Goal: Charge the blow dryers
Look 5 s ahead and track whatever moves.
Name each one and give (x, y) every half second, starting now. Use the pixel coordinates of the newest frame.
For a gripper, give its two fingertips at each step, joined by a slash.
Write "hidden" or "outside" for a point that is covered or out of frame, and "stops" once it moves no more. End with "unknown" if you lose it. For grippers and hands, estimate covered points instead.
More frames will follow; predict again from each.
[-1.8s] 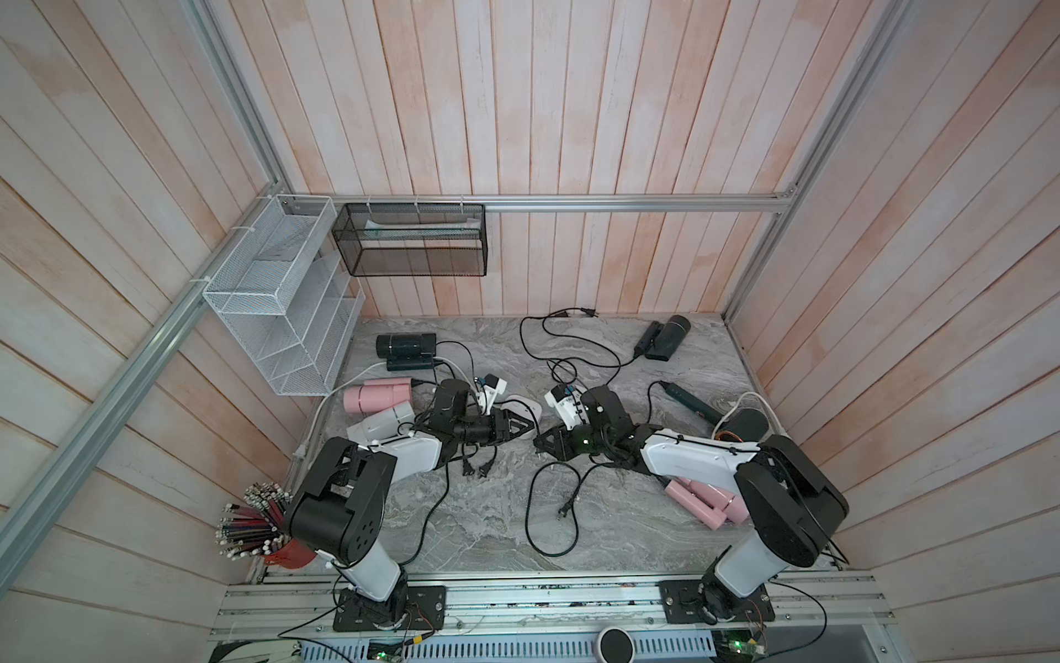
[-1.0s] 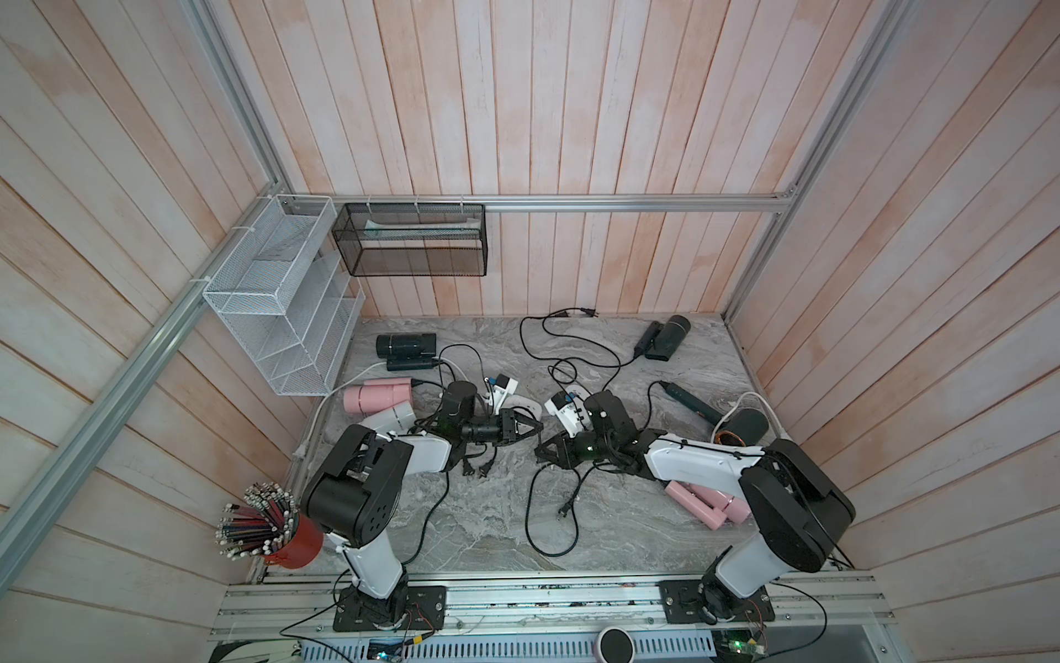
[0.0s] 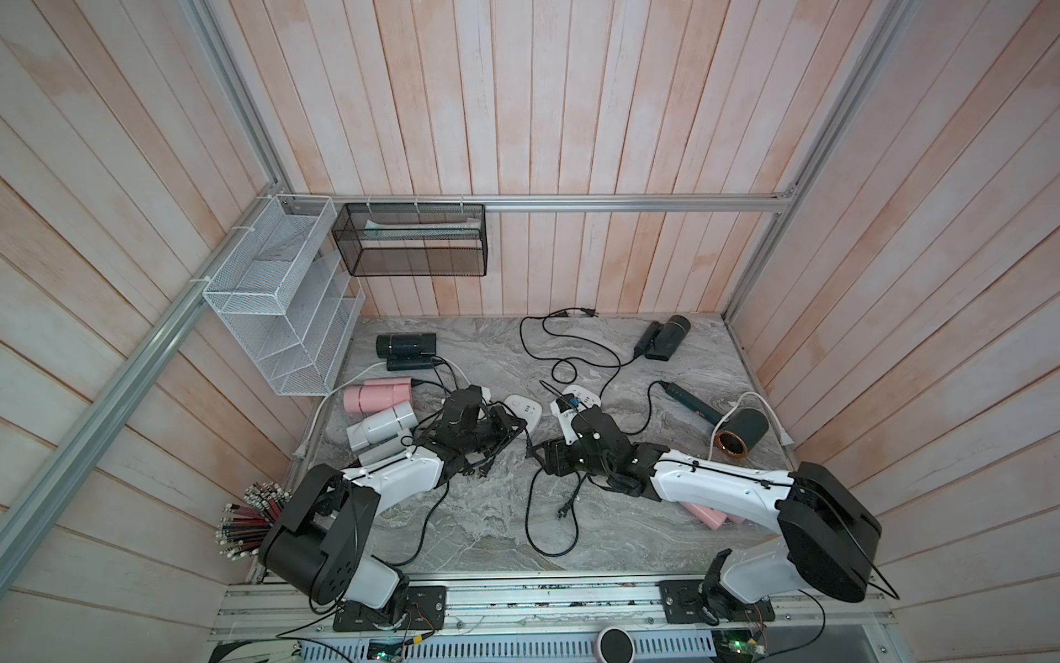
robot's left gripper: (524, 425)/(526, 423) (523, 425)/(524, 423) (523, 426)/(524, 424) (521, 429)/(528, 421) (522, 439)/(530, 432) (536, 441)/(540, 437) (540, 443)/(541, 442) (533, 440)/(534, 438) (532, 431)/(533, 429) stops

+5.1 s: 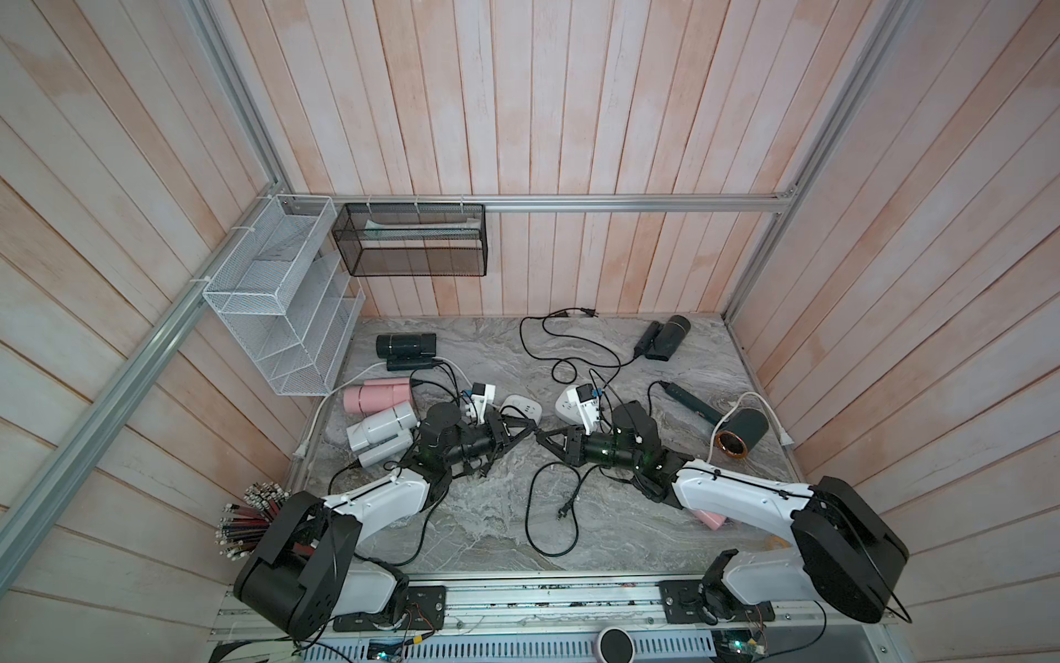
black plug of dark dryer: (538, 433) (541, 433) (544, 433) (543, 433) (529, 395) (513, 344) (521, 341) (532, 342) (532, 348) (523, 354) (508, 347)
robot's left gripper: (534, 426)/(535, 424) (534, 423)/(536, 421) (540, 429)/(541, 428) (545, 429)/(545, 429) (512, 386)/(513, 385) (510, 332)/(512, 331) (519, 334)/(520, 333) (531, 336)/(532, 335) (532, 340)/(533, 339) (518, 346)/(519, 345) (503, 341)/(506, 340)
robot's right gripper: (537, 438)/(541, 437) (547, 433)/(549, 433) (547, 441)/(548, 440) (547, 442)/(547, 441) (548, 427)/(556, 425) (523, 411)/(537, 408) (498, 382)/(509, 382) (470, 376)/(481, 375) (492, 338)/(502, 341) (511, 306)/(522, 311) (503, 344)/(518, 348)

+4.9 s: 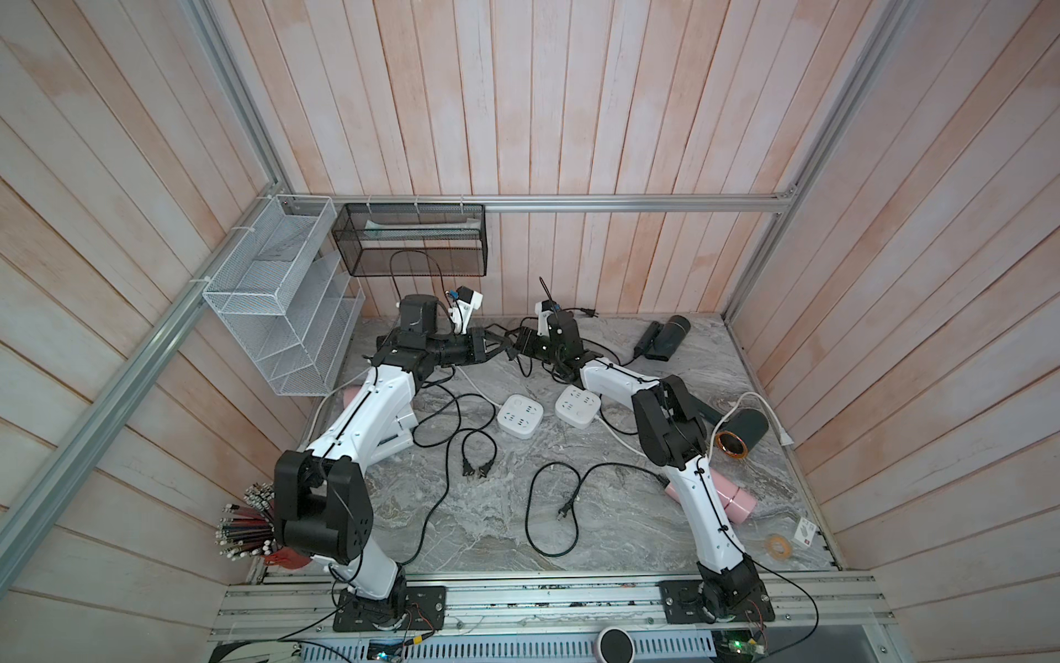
black plug of dark dryer: (510, 350) (494, 329) (492, 324) (499, 333) (501, 337) (509, 345) (522, 372) (523, 383) (524, 394) stops
robot's left gripper: (507, 343)/(509, 342) (488, 321)/(491, 321) (487, 313)/(490, 313) (495, 323)/(498, 323) (496, 328)/(499, 328) (506, 333)/(510, 334) (521, 363)/(524, 364) (530, 376)/(533, 377) (528, 388)/(531, 390) stops
robot's right gripper: (503, 335)/(518, 340) (517, 359)/(535, 361) (543, 355)/(568, 353) (549, 364)/(576, 359) (575, 358)/(600, 354) (598, 361)/(624, 361) (576, 385)/(594, 383) (570, 422)/(585, 420) stops

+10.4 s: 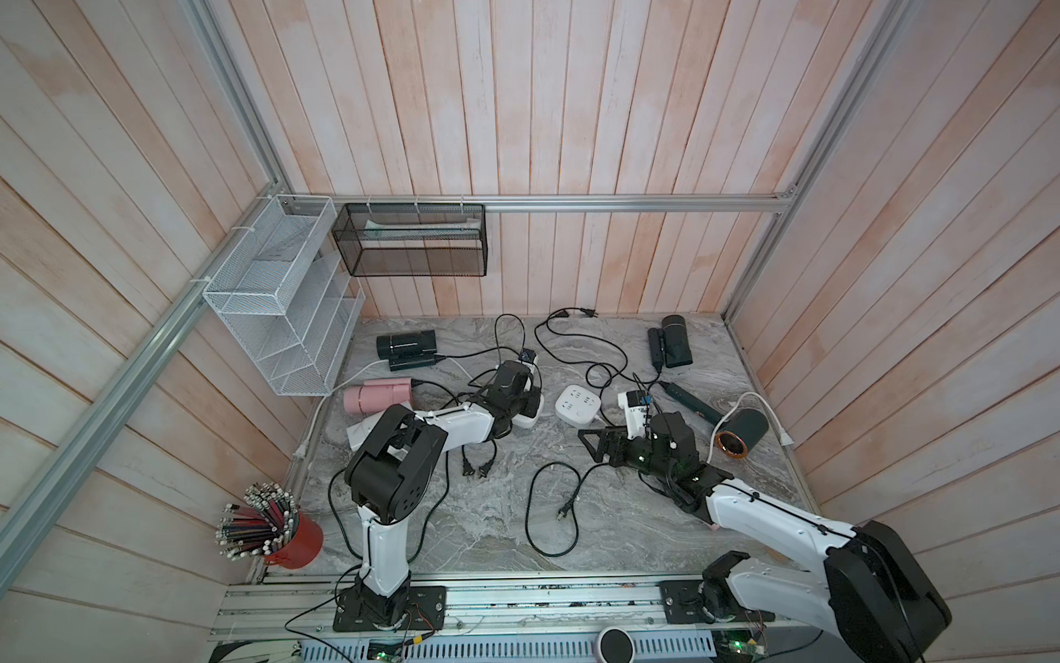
black plug of white dryer: (484, 469) (484, 469) (484, 469) (484, 469) (484, 469) (484, 469) (484, 469) hidden hidden (492, 492) (486, 519)
robot's left gripper: (529, 389)/(533, 390) (522, 393)/(534, 397) (518, 392)/(535, 397) (489, 415)/(524, 417) (456, 428)/(487, 417) (429, 442)/(456, 428) (433, 457)/(455, 445) (423, 455)/(443, 442) (425, 454)/(445, 440) (425, 454)/(444, 440) (434, 455)/(451, 443)
robot's right gripper: (579, 433)/(604, 430) (579, 434)/(604, 431) (579, 435)/(604, 432) (570, 437)/(593, 431) (527, 430)/(555, 425) (508, 446)/(526, 440) (476, 467)/(491, 463) (480, 468)/(497, 464) (491, 463)/(502, 461) (498, 474)/(506, 471) (484, 525)/(490, 519)

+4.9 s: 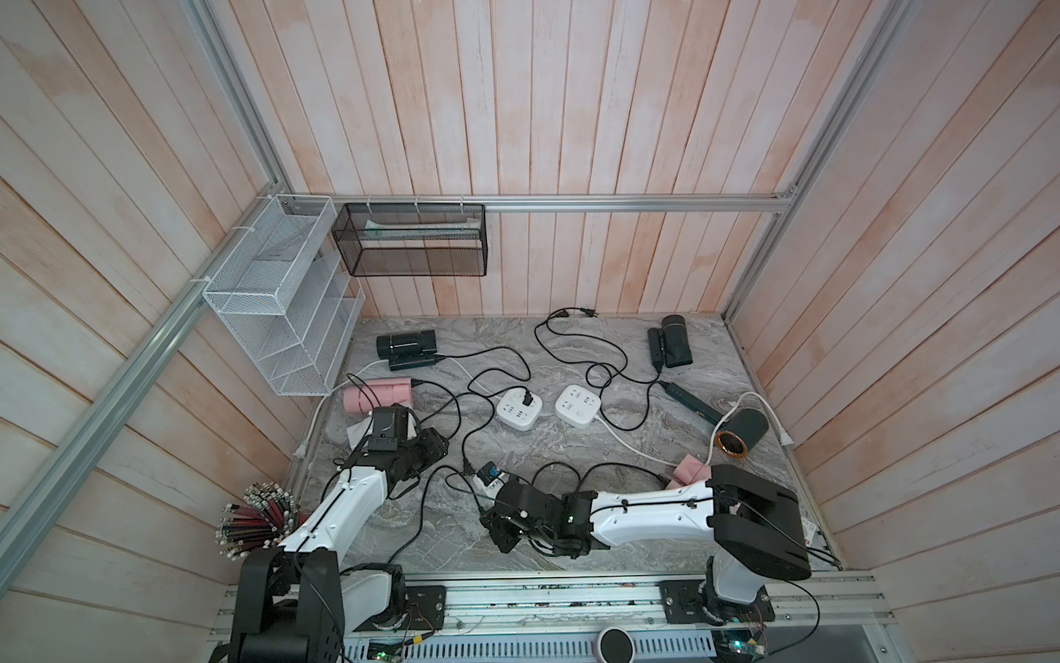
black plug of pink dryer: (467, 467) (467, 467) (467, 467) (467, 467) (467, 467) (467, 467) (465, 470) (471, 475) (485, 455) (496, 431) (502, 417)
robot's left gripper: (431, 455)/(448, 443) (454, 446)/(468, 438) (453, 446)/(465, 441) (440, 425)/(455, 418) (449, 435)/(461, 431) (453, 427)/(456, 426) (444, 427)/(451, 424) (437, 430)/(452, 423) (453, 436)/(470, 432) (451, 432)/(461, 429) (461, 411)/(469, 408)
robot's right gripper: (481, 521)/(488, 515) (486, 532)/(495, 524) (484, 530)/(498, 517) (488, 490)/(502, 481) (486, 482)/(499, 476) (472, 472)/(488, 467) (461, 472)/(479, 467) (467, 473)/(478, 470) (491, 463)/(501, 460) (494, 432)/(503, 429) (497, 423)/(505, 419)

